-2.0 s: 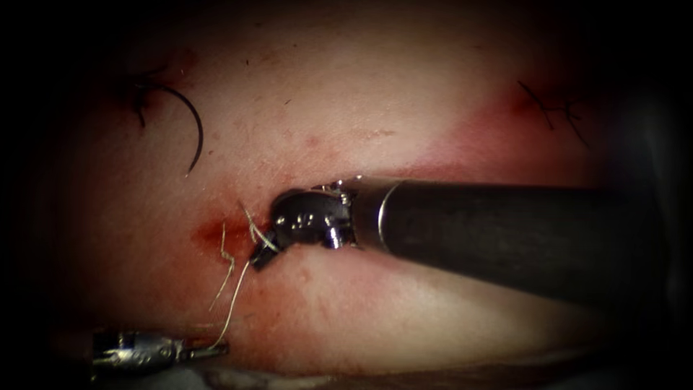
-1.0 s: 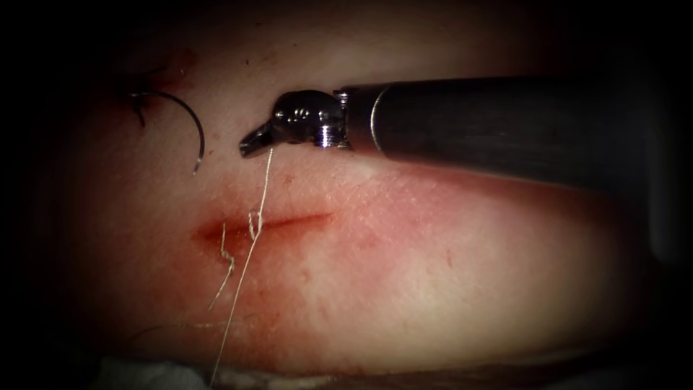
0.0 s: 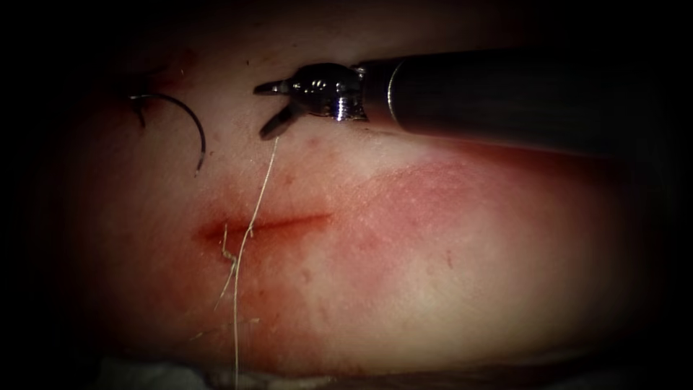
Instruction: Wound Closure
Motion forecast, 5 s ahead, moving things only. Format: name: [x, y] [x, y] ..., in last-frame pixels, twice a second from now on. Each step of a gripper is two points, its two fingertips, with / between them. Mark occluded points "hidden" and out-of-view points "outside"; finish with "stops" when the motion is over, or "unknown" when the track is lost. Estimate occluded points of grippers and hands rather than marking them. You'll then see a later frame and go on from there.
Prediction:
white suture thread: [243, 247] [241, 247] [240, 251] [253, 243] [266, 234] [278, 225] [272, 214] [272, 211] [267, 212] [260, 213] [245, 208]
left gripper: outside outside [191, 314]/[192, 326] [221, 277]/[222, 287] [252, 239]/[252, 249] [283, 202]/[283, 210] [277, 209]/[277, 219] [276, 212]/[276, 222] [272, 214]/[272, 225] [265, 217]/[264, 227] [248, 192]/[248, 202]
right gripper: [254, 91]/[262, 136] [348, 125]/[344, 174] [248, 197]/[241, 250] [253, 185]/[239, 234] [259, 172]/[237, 218] [264, 159]/[235, 203] [282, 145]/[245, 176] [316, 145]/[274, 168] [311, 136]/[267, 153] [277, 131]/[248, 141] [254, 169]/[244, 174]

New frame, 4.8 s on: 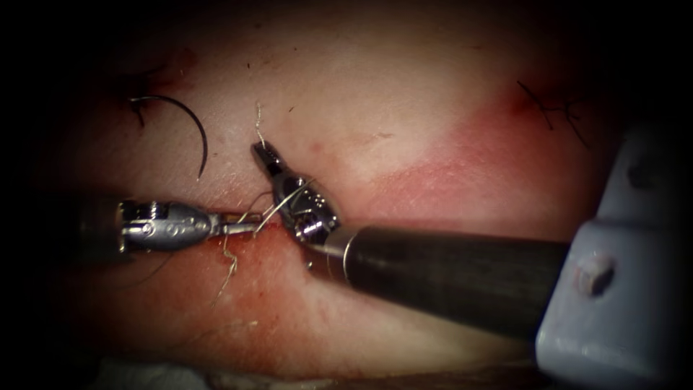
white suture thread: [260, 214] [222, 197] [233, 146] [229, 135] [239, 138] [248, 149] [228, 161] [209, 172] [198, 179] [200, 174] [199, 153]
left gripper: [261, 217]/[260, 227] [230, 155]/[230, 165] [238, 69]/[238, 79] [223, 3]/[223, 11] outside [215, 10]/[215, 18] [169, 44]/[170, 53] [145, 66]/[146, 75] [148, 69]/[148, 79] [145, 71]/[146, 82] [138, 74]/[139, 84]
right gripper: [263, 142]/[253, 146] [239, 209]/[231, 214] [254, 250]/[245, 257] [243, 294]/[236, 303] [253, 305]/[243, 321] [261, 300]/[236, 344] [248, 226]/[220, 270] [234, 181]/[205, 225] [219, 182]/[191, 224] [205, 192]/[185, 224] [223, 200]/[214, 216]

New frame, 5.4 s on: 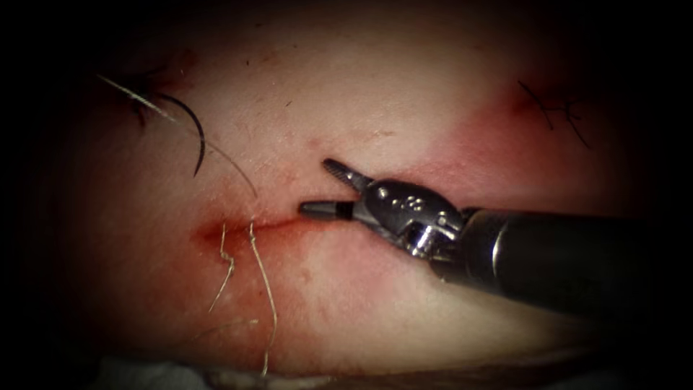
white suture thread: [152, 106] [214, 70] [241, 64] [259, 60] stops
short suture tail piece: [273, 316] [273, 316] [273, 316] [273, 316] [273, 316] [273, 316] [257, 317] [224, 313] [213, 296] stops
left gripper: [108, 70]/[109, 79] [211, 48]/[213, 55] [214, 191]/[228, 243] [234, 291]/[248, 364] [263, 313]/[266, 374] [272, 312]/[276, 368] [268, 314]/[274, 349] [236, 309]/[239, 318] [227, 286]/[230, 296] stops
right gripper: [325, 163]/[300, 208] [435, 214]/[410, 257] [408, 248]/[382, 293] [387, 272]/[361, 320] [383, 277]/[356, 329] [383, 280]/[356, 330] [359, 280]/[338, 331] [301, 271]/[291, 327] [251, 250]/[245, 303] [223, 232]/[218, 281] [202, 220]/[196, 272]

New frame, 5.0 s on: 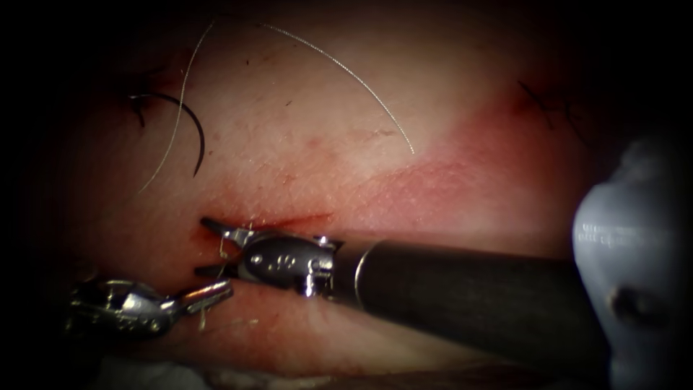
white suture thread: [260, 60] [260, 60] [260, 60] [260, 60] [260, 60] [260, 60] [260, 60] [260, 60] [260, 60] [255, 62] [242, 67]
short suture tail piece: [212, 294] [211, 294] [211, 295] [194, 291] [134, 272] [138, 280] [127, 302] stops
left gripper: [227, 283]/[232, 292] [227, 284]/[231, 294] [226, 284]/[230, 295] [209, 281]/[213, 292] [144, 262]/[155, 285] [143, 266]/[168, 330] [113, 293]/[133, 359] [109, 253]/[131, 314] [165, 163]/[190, 201] [197, 115]/[225, 141] [193, 131]/[224, 162]
right gripper: [202, 220]/[196, 272] [202, 226]/[198, 263] [202, 232]/[199, 253] [232, 245]/[228, 263] [371, 275]/[351, 332] [413, 279]/[391, 336] [410, 283]/[389, 339] [409, 284]/[387, 340] [404, 287]/[381, 344] [401, 289]/[377, 346] [398, 290]/[375, 347]

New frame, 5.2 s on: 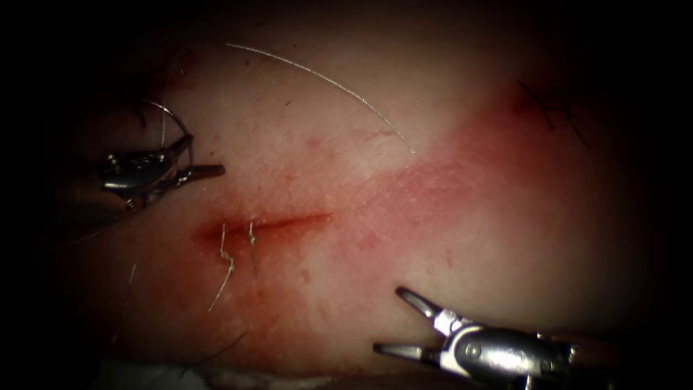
curved suture needle: [171, 122] [163, 122] [167, 116] [202, 91] [230, 110] [258, 130] [261, 131] [256, 131] [249, 142] [246, 148] [250, 142]
white suture thread: [237, 69] [222, 74] [236, 71] [244, 115] [228, 132] [212, 148] [223, 143] [230, 135] [227, 138] [225, 139] [225, 133]
left gripper: [191, 138]/[223, 170] [178, 135]/[208, 168] [177, 129]/[207, 160] [206, 138]/[209, 147] [231, 160]/[235, 170] [256, 182]/[261, 193] [257, 182]/[262, 195] [252, 180]/[256, 193] [259, 182]/[263, 195] [266, 183]/[271, 194] [260, 170]/[271, 188]
right gripper: [397, 290]/[375, 348] [393, 291]/[370, 349] [383, 296]/[361, 353] [382, 297]/[360, 354] [348, 262]/[322, 315] [313, 227]/[285, 276] [264, 258]/[238, 311] [273, 219]/[246, 270] [295, 133]/[267, 182] [281, 110]/[252, 162] [262, 117]/[241, 156]

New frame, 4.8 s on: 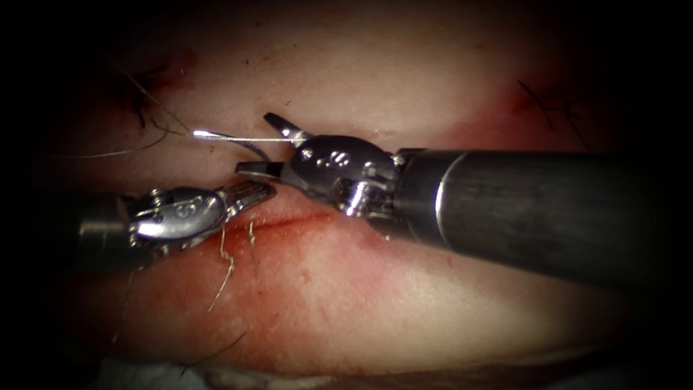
curved suture needle: [247, 148] [256, 132] [284, 199] [296, 240] [290, 253] [285, 242] [283, 221] [274, 215] [269, 212] stops
white suture thread: [222, 139] [231, 125] [228, 171] [236, 199] [237, 215] [240, 216] [252, 208] [242, 206] stops
left gripper: [269, 184]/[274, 194] [247, 149]/[267, 180] [245, 192]/[254, 229] [265, 225]/[274, 268] [288, 260]/[292, 288] [294, 263]/[293, 278] [294, 241]/[292, 253] [282, 232]/[281, 244] [274, 229]/[274, 241] stops
right gripper: [266, 115]/[237, 169] [257, 121]/[247, 138] [283, 179]/[277, 196] [293, 220]/[290, 236] [284, 234]/[283, 250] [274, 216]/[265, 246] [267, 183]/[242, 236] [257, 169]/[229, 226] [252, 156]/[225, 215] [252, 160]/[230, 206] [253, 172]/[244, 186]

